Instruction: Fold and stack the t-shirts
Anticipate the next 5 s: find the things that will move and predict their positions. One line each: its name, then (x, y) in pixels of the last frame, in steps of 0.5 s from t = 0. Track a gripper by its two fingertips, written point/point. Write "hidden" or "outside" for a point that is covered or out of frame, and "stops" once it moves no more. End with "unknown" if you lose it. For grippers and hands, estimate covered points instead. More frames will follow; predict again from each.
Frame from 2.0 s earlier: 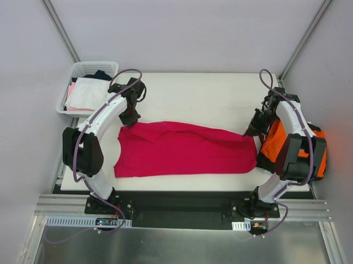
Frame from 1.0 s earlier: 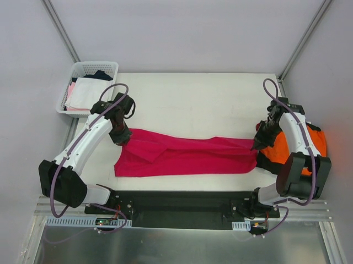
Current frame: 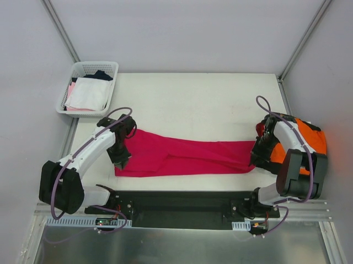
magenta t-shirt: (181, 156) (181, 156) (181, 156) (181, 156) (181, 156) (181, 156) (182, 155) (183, 155) (183, 151) (180, 137) (180, 133)
robot's left gripper: (119, 168)/(121, 168) (126, 157)/(128, 156) (138, 144)/(140, 144) (148, 138)/(149, 138) (149, 134)/(150, 134) (149, 139)/(149, 139) (151, 138)/(152, 138) (152, 138)/(152, 137) (148, 136)/(149, 136) (143, 122)/(144, 121) (142, 118)/(148, 115)
robot's right gripper: (250, 166)/(251, 166) (247, 152)/(256, 157) (242, 147)/(247, 151) (239, 146)/(239, 146) (233, 140)/(233, 140) (230, 137)/(230, 137) (239, 138)/(239, 138) (242, 148)/(242, 148) (236, 146)/(236, 146) (235, 128)/(235, 128) (231, 119)/(233, 120)

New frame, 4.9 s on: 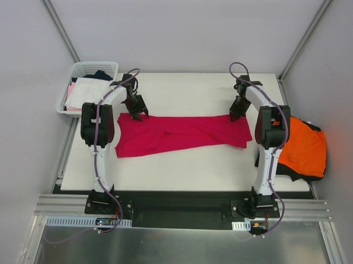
robot's left gripper: (142, 120)/(148, 116) (143, 113)/(150, 109) (148, 125)/(155, 122) (156, 123)/(163, 121) (156, 129)/(163, 127) (155, 132)/(162, 130) (154, 134)/(162, 132) (154, 135)/(161, 133) (155, 136)/(162, 134) (154, 135)/(161, 134) (154, 134)/(156, 134)
robot's right gripper: (233, 120)/(233, 121) (237, 113)/(242, 116) (246, 120)/(251, 123) (243, 118)/(248, 121) (241, 116)/(246, 118) (240, 114)/(244, 117) (241, 113)/(243, 115) (243, 105)/(243, 105) (237, 99)/(239, 102) (246, 100)/(250, 104) (244, 112)/(244, 112)

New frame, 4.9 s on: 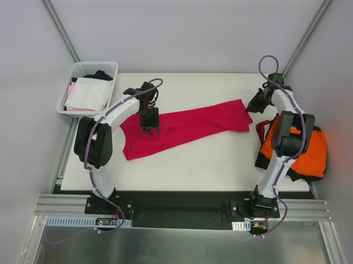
magenta t-shirt: (182, 128) (182, 128) (182, 128) (182, 127) (184, 126) (190, 126) (192, 126) (192, 126) (193, 125) (195, 127) (188, 131)
robot's left gripper: (153, 134)/(159, 133) (156, 121)/(156, 121) (161, 120)/(161, 120) (155, 131)/(155, 131) (152, 125)/(152, 125) (157, 110)/(157, 110) (161, 108)/(161, 108) (165, 90)/(168, 89) (168, 121)/(168, 121) (165, 120)/(166, 120) (157, 109)/(158, 109)
robot's right gripper: (246, 110)/(246, 110) (233, 116)/(233, 116) (210, 111)/(210, 111) (221, 116)/(221, 116) (220, 128)/(220, 128) (216, 143)/(216, 143) (207, 145)/(207, 145) (225, 129)/(225, 129) (232, 131)/(232, 131) (233, 135)/(233, 135) (219, 147)/(219, 147)

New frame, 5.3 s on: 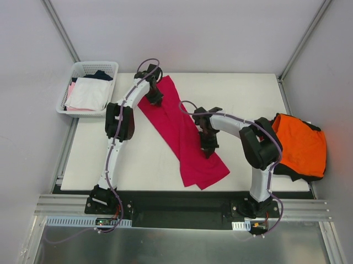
robot's left gripper: (158, 106)/(159, 105) (167, 102)/(168, 101) (175, 101)/(176, 100) (183, 104)/(184, 103) (174, 107)/(176, 106) (174, 106)/(176, 104) (173, 101)/(175, 100) (168, 106)/(171, 104) (152, 158)/(154, 157) (162, 170)/(164, 170) (162, 179)/(164, 179)
robot's right gripper: (207, 157)/(207, 157) (194, 163)/(194, 163) (183, 163)/(183, 163) (177, 165)/(177, 165) (194, 170)/(194, 170) (193, 167)/(193, 167) (191, 139)/(191, 139) (200, 151)/(213, 150) (206, 163)/(219, 162) (209, 171)/(221, 171) (209, 172)/(220, 174)

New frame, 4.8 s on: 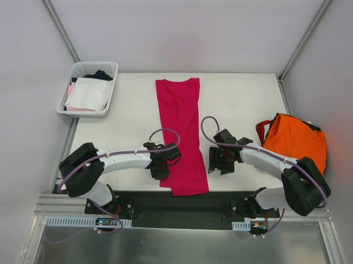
robot's left gripper: (161, 178)/(163, 177) (158, 179)/(160, 179) (151, 179)/(154, 178) (146, 184)/(160, 179) (164, 185)/(180, 178) (170, 190)/(184, 185) (167, 194)/(181, 188) (165, 191)/(179, 186) (172, 190)/(182, 187) (176, 184)/(177, 184) (177, 174)/(178, 174)
robot's right gripper: (209, 172)/(220, 174) (207, 174)/(218, 175) (204, 176)/(215, 176) (198, 176)/(209, 177) (197, 177)/(207, 177) (196, 178)/(206, 179) (200, 183)/(210, 185) (199, 187)/(209, 188) (196, 189)/(202, 189) (199, 190)/(200, 190) (200, 179)/(201, 179)

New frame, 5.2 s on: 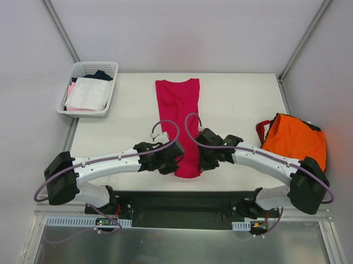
magenta t-shirt: (181, 128) (180, 120) (180, 119) (181, 118) (181, 116) (180, 115) (181, 113) stops
robot's left gripper: (174, 168)/(175, 168) (172, 151)/(174, 151) (170, 141)/(172, 141) (171, 132)/(173, 132) (171, 130)/(173, 129) (171, 126)/(173, 125) (172, 123)/(173, 123) (171, 123)/(173, 123) (168, 116)/(177, 114) (183, 127)/(187, 127) (185, 131)/(185, 131)
robot's right gripper: (200, 170)/(201, 170) (200, 153)/(201, 153) (199, 144)/(199, 144) (199, 136)/(200, 136) (199, 132)/(200, 132) (199, 127)/(199, 127) (199, 124)/(200, 124) (198, 122)/(202, 123) (209, 111)/(214, 113) (211, 130)/(215, 131) (207, 131)/(209, 132)

